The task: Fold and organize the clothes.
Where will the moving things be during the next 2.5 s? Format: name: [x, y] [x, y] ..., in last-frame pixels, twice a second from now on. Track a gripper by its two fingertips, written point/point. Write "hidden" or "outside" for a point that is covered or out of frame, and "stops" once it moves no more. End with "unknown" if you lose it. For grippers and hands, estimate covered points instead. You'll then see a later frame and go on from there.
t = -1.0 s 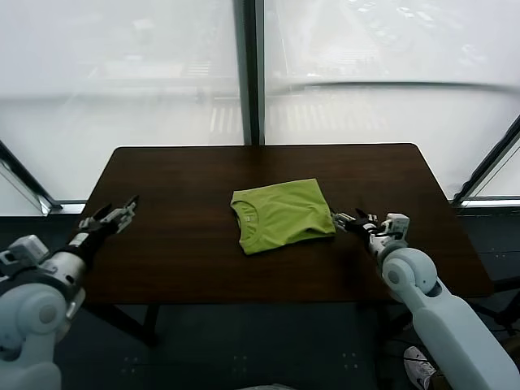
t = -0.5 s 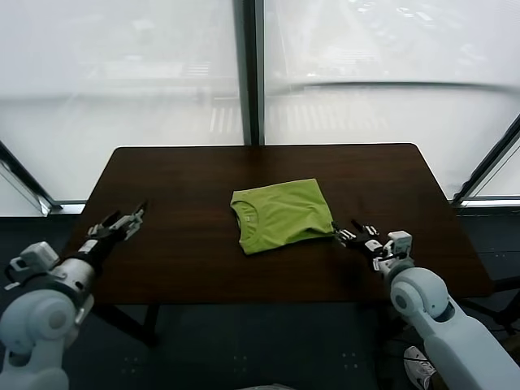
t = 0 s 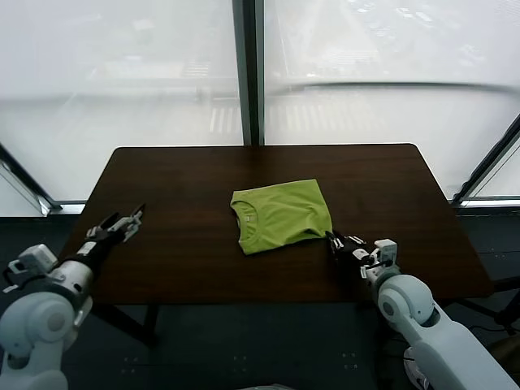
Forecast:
green folded t-shirt: [282, 215] [296, 221] [304, 226] stops
robot's left gripper: [115, 209]/[142, 199] [116, 212]/[143, 201] [120, 212]/[147, 203] [121, 205]/[157, 207] [126, 243]/[163, 246] [122, 251]/[160, 254]
robot's right gripper: [334, 237]/[326, 238] [341, 242]/[338, 243] [363, 255]/[354, 256] [428, 231]/[388, 234] [435, 264]/[394, 265] [420, 274]/[381, 275]

